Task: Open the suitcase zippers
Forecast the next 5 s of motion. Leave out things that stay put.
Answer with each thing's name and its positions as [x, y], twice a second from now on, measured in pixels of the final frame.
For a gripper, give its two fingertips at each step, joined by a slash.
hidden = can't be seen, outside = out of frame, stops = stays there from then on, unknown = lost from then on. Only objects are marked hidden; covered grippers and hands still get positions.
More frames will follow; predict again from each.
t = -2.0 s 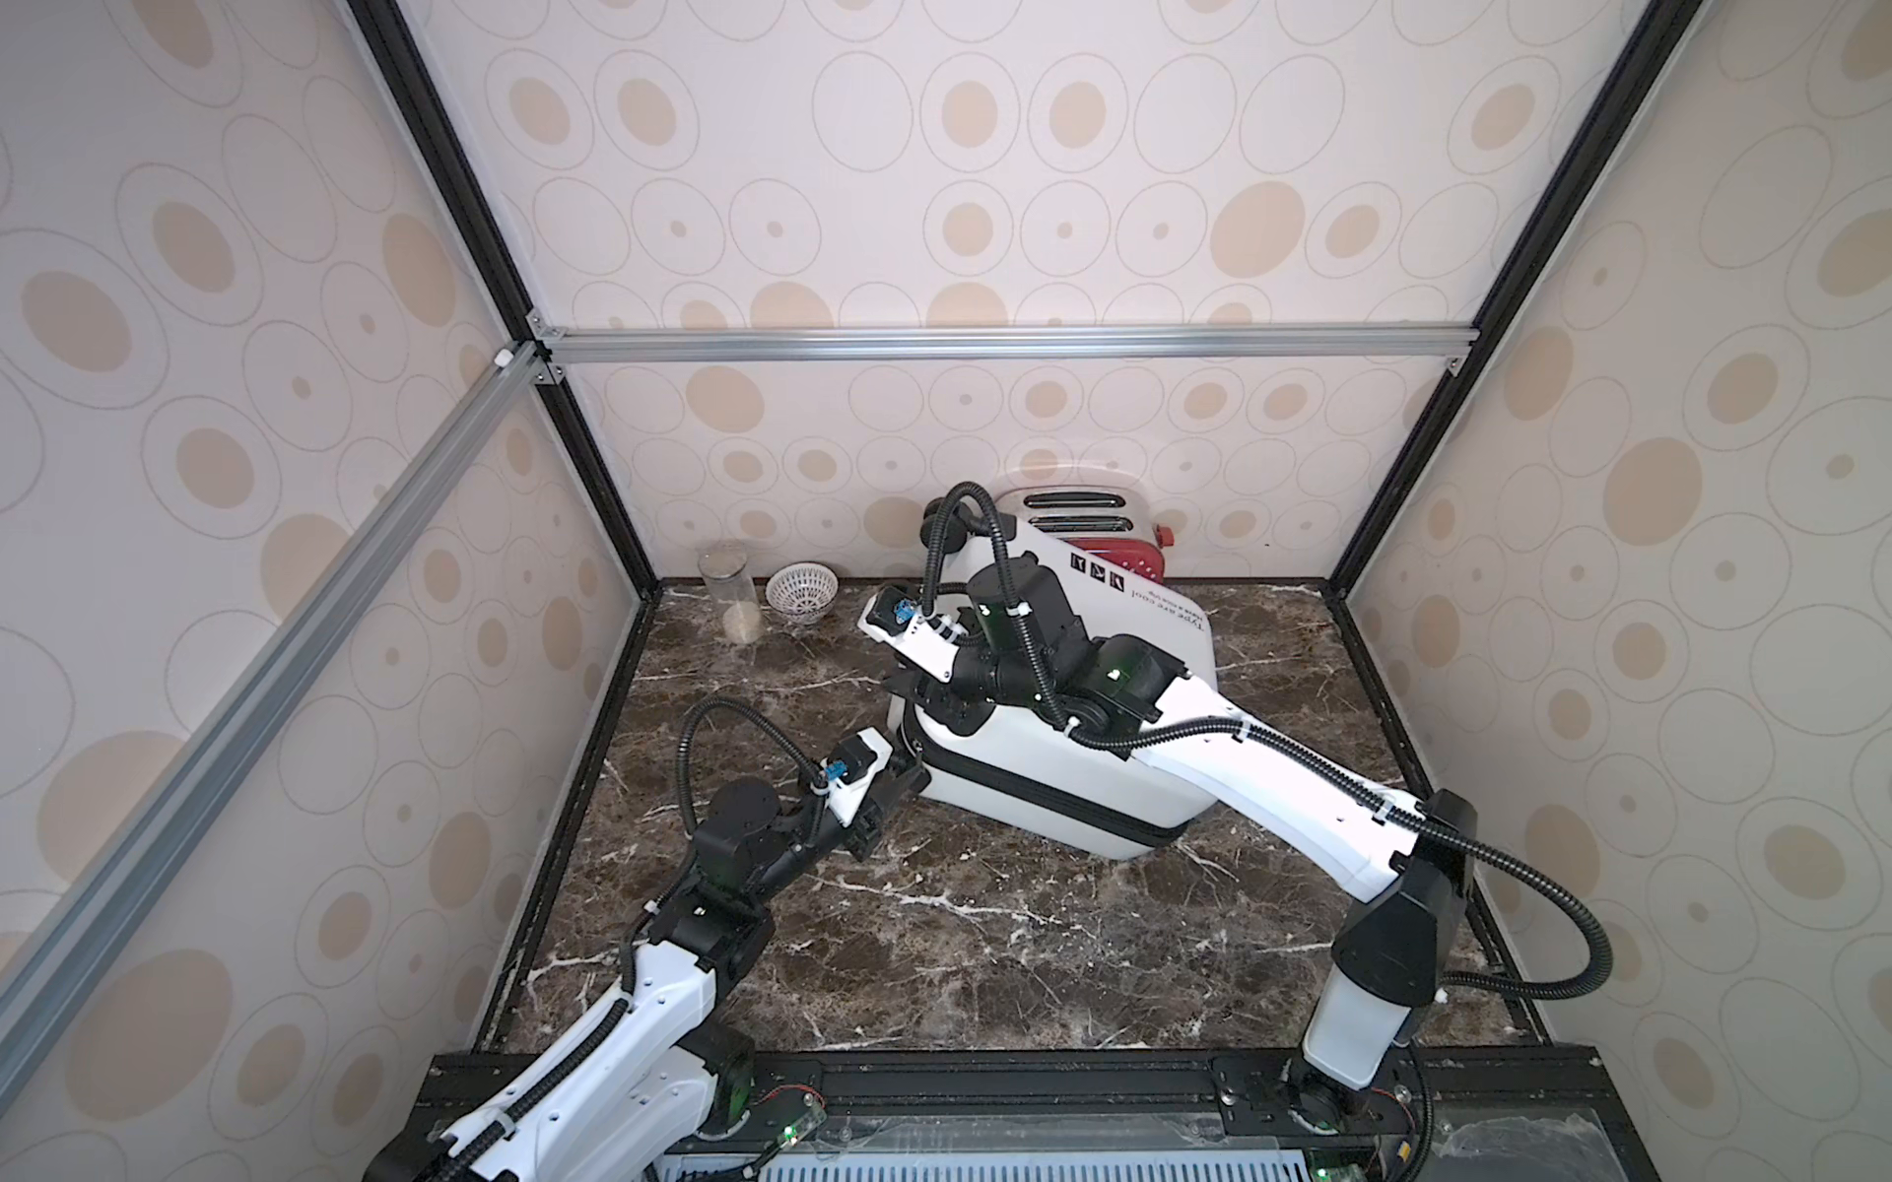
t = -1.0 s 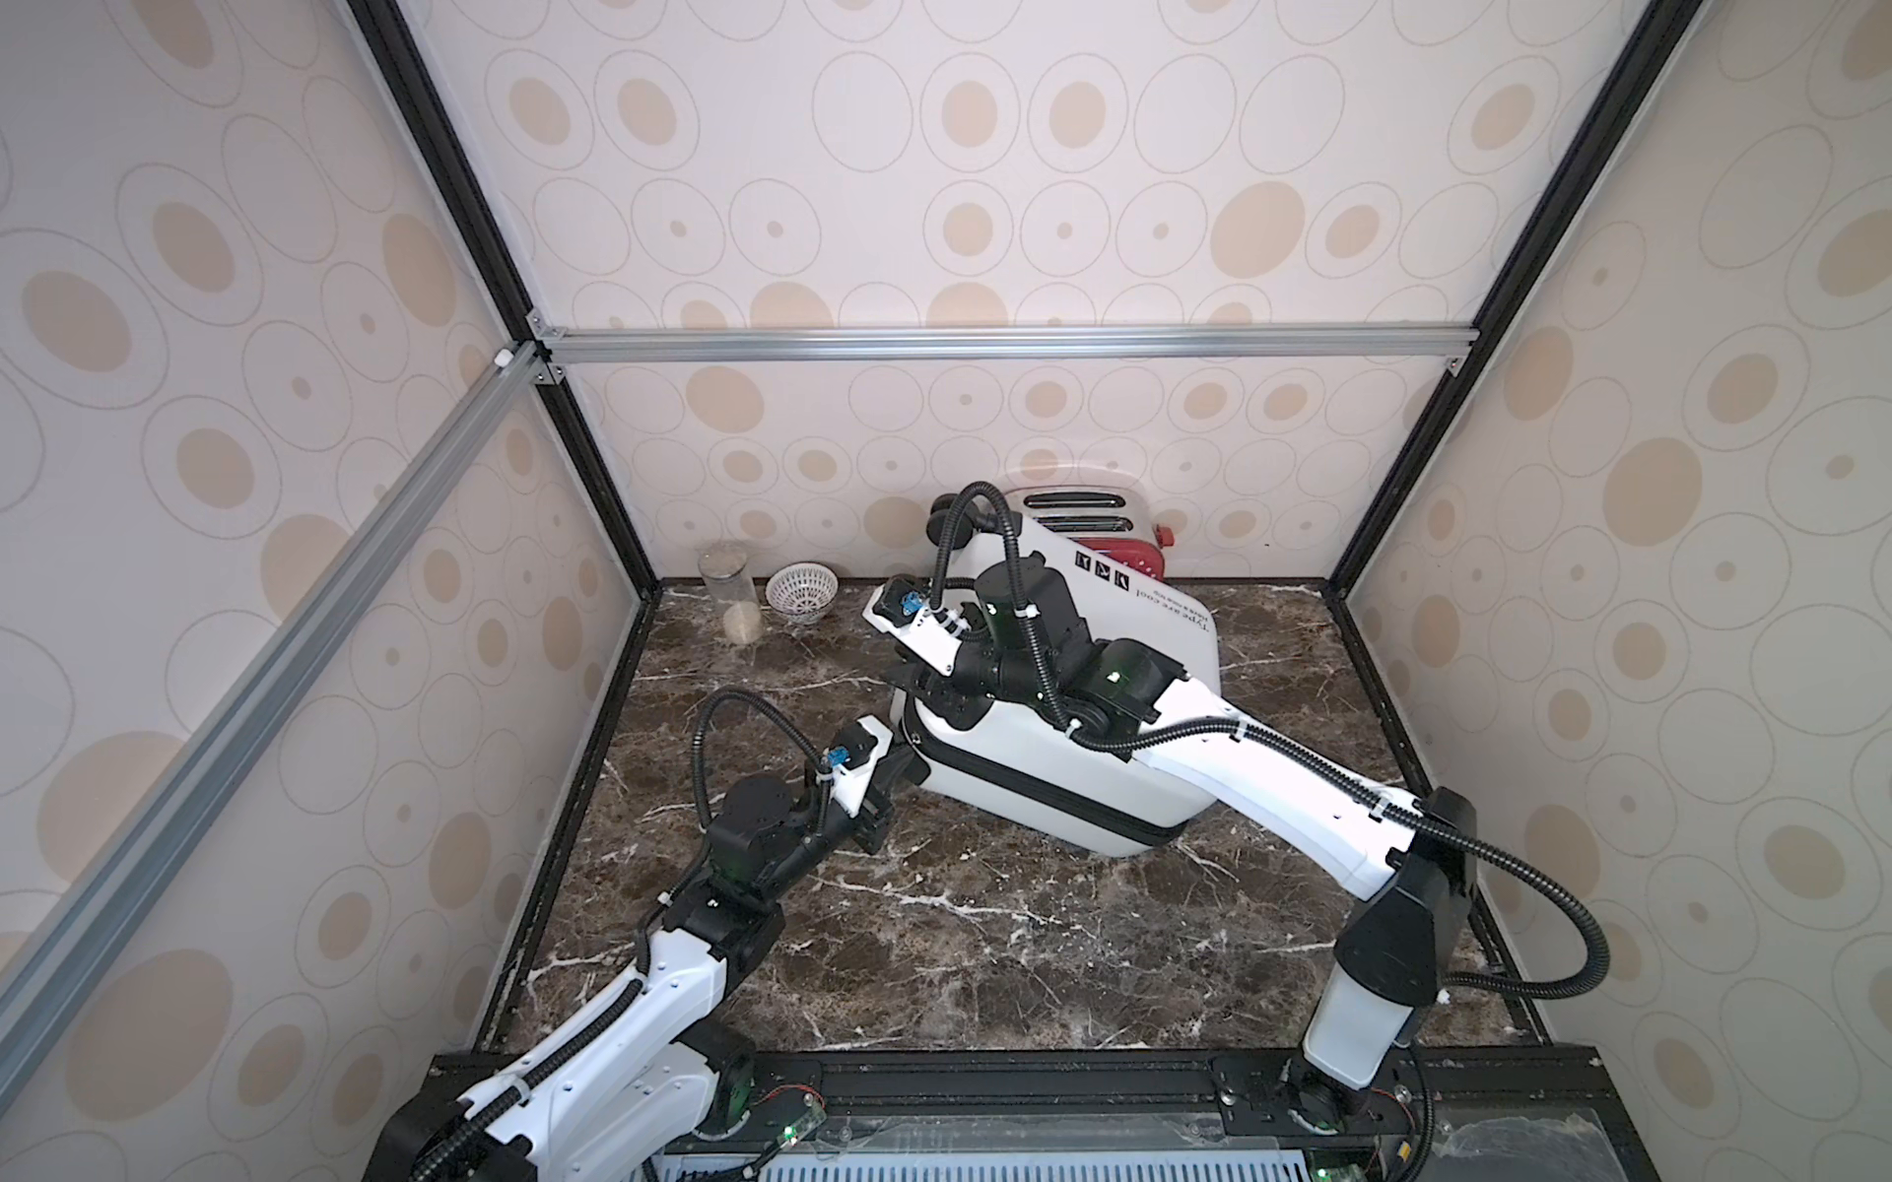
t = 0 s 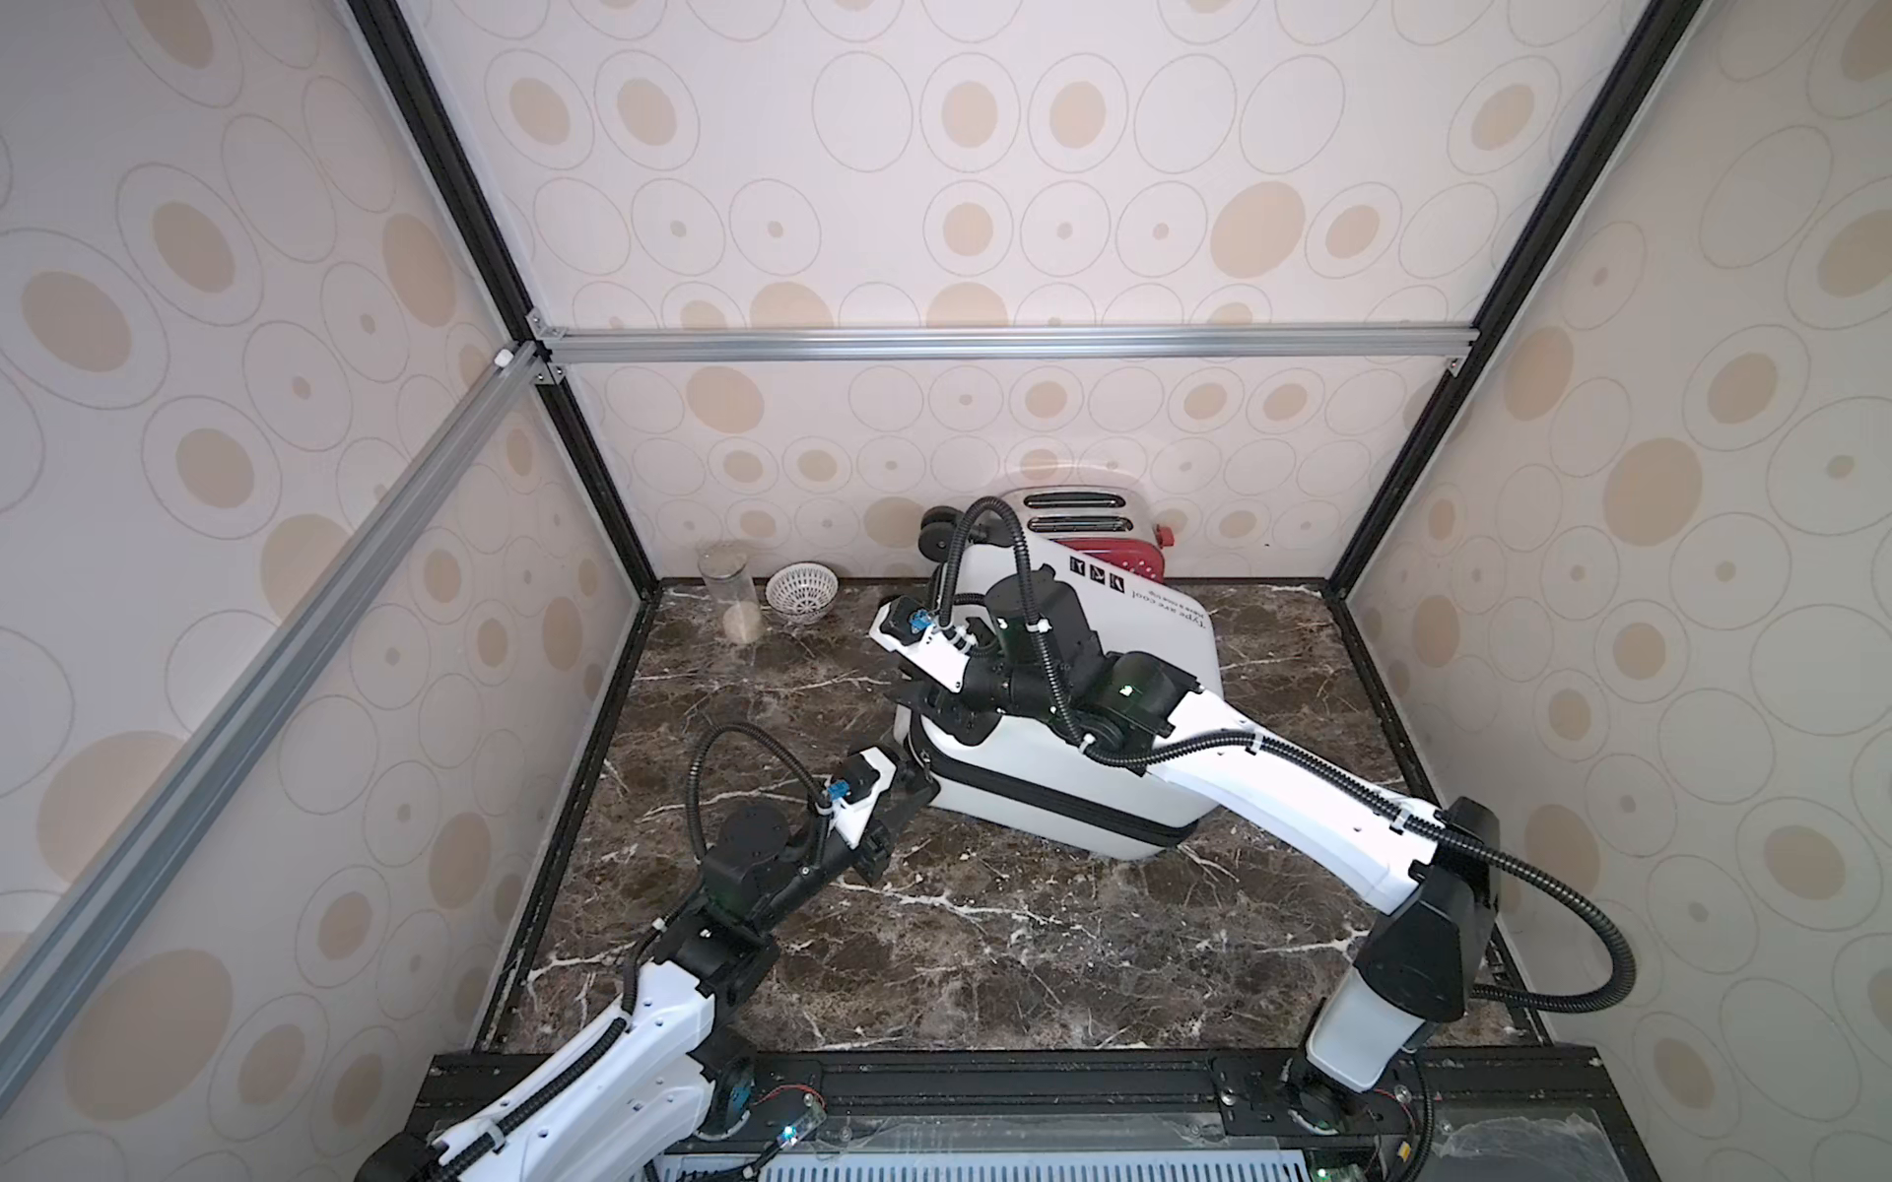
white hard-shell suitcase: [1061, 691] [1062, 690] [1064, 689] [1064, 695] [1063, 711] [1061, 727] [1080, 745] [1104, 764] [1127, 782] [1137, 769] [1138, 765]
left gripper: [916, 777]/[925, 786] [918, 771]/[926, 780] [919, 766]/[928, 775] [918, 757]/[926, 766] [913, 745]/[922, 754] [909, 732]/[917, 741] [924, 716]/[932, 725] [945, 698]/[952, 707] [966, 680]/[972, 689] [929, 710]/[935, 721] [964, 794]/[970, 806]
right gripper: [896, 691]/[908, 703] [898, 688]/[910, 700] [900, 685]/[912, 696] [908, 697]/[919, 709] [922, 732]/[933, 745] [937, 767]/[946, 782] [958, 789]/[968, 807] [981, 808]/[992, 830] [1004, 827]/[1015, 852] [989, 788]/[999, 812] [975, 775]/[986, 798]

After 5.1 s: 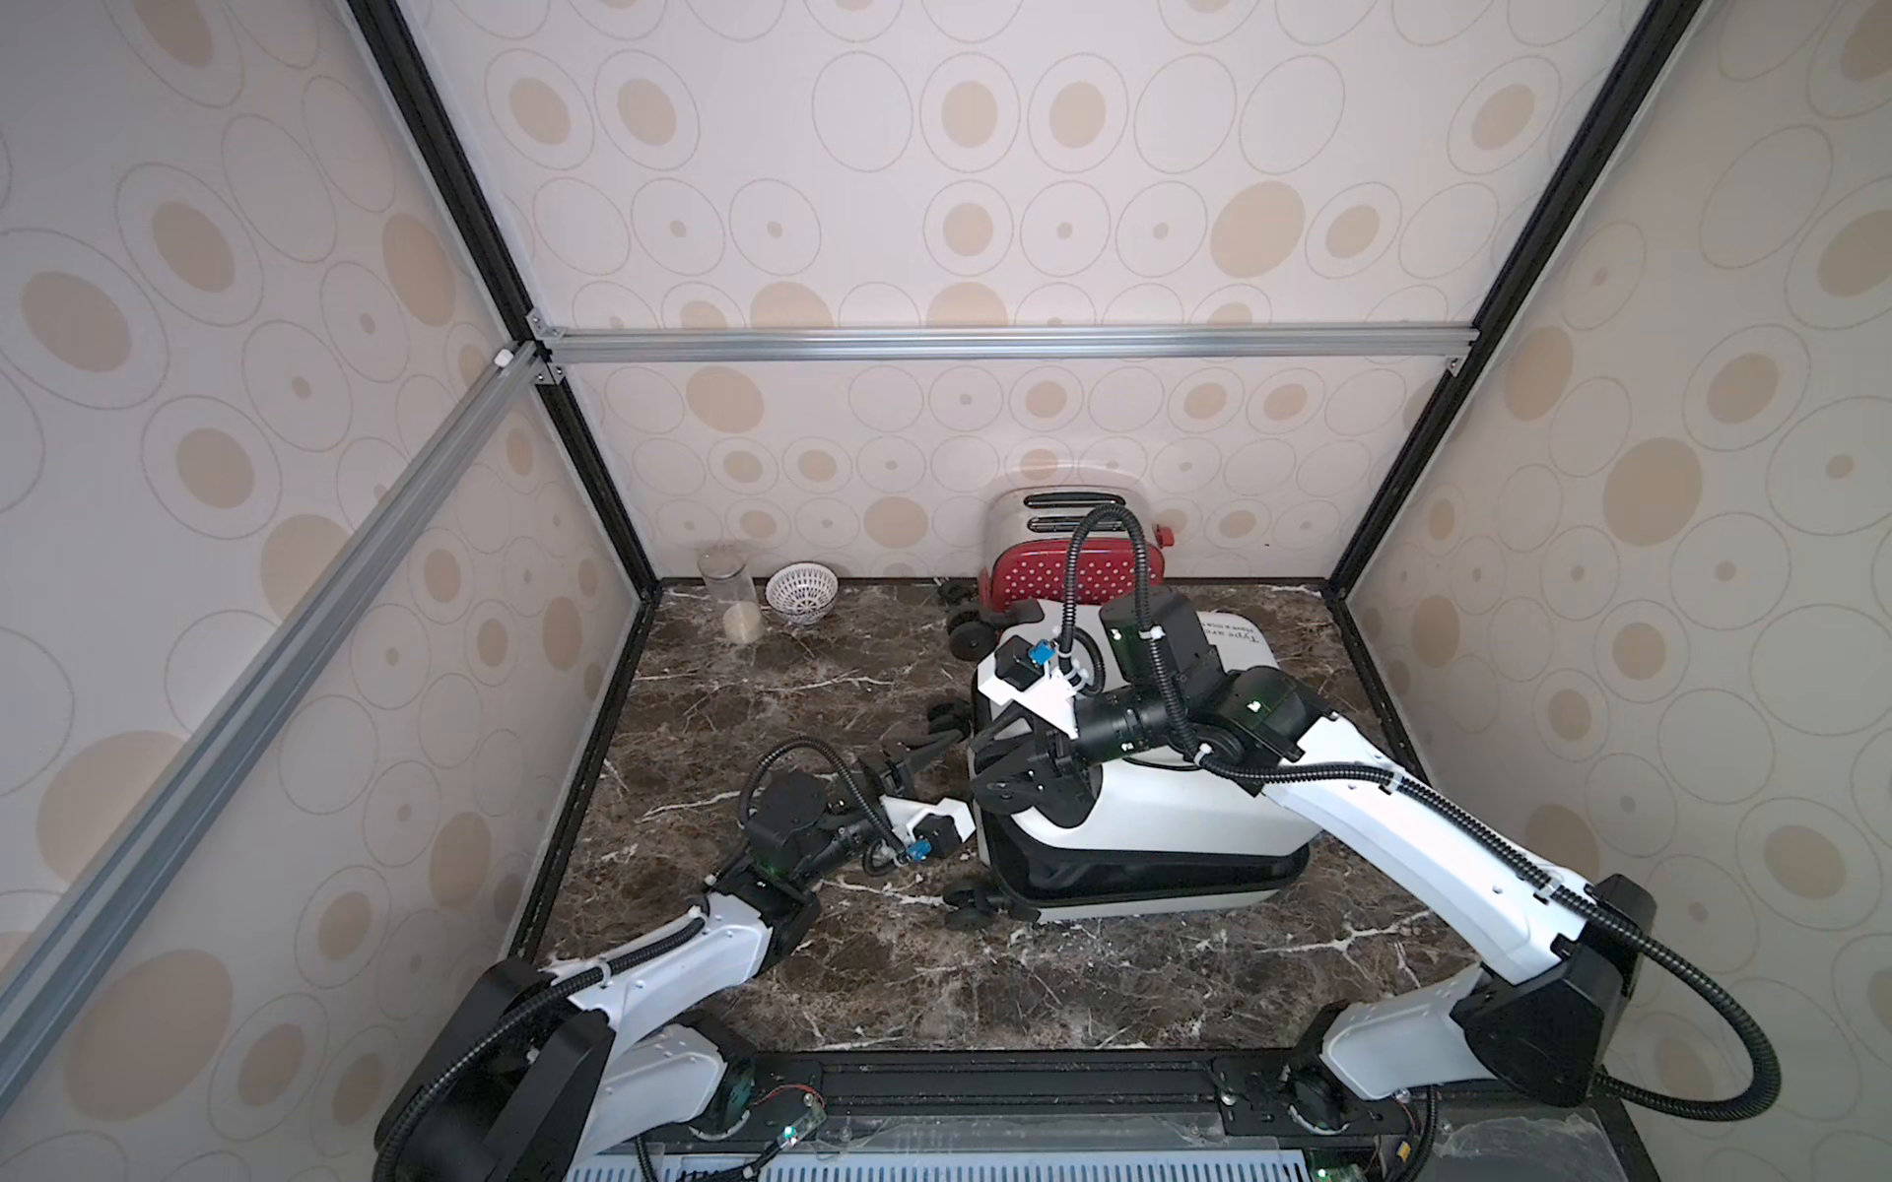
white hard-shell suitcase: [1138, 765] [1138, 768] [1127, 776] [1111, 757] [1088, 700] [1058, 718] [1044, 759] stops
left gripper: [976, 813]/[982, 824] [999, 886]/[1002, 898] [986, 776]/[999, 799] [970, 667]/[984, 695] [949, 561]/[955, 585] [931, 544]/[940, 561] [928, 556]/[937, 573] [860, 647]/[879, 657] [792, 739]/[821, 741] [747, 778]/[785, 774] [743, 754]/[784, 748]
right gripper: [973, 774]/[984, 798] [919, 777]/[934, 801] [1003, 731]/[1054, 768] [1085, 706]/[1142, 748] [1165, 712]/[1179, 748] [1138, 724]/[1156, 765] [1156, 715]/[1168, 754] [1183, 720]/[1188, 756] [1210, 724]/[1209, 758] [1226, 742]/[1220, 775] [1220, 759]/[1214, 793]

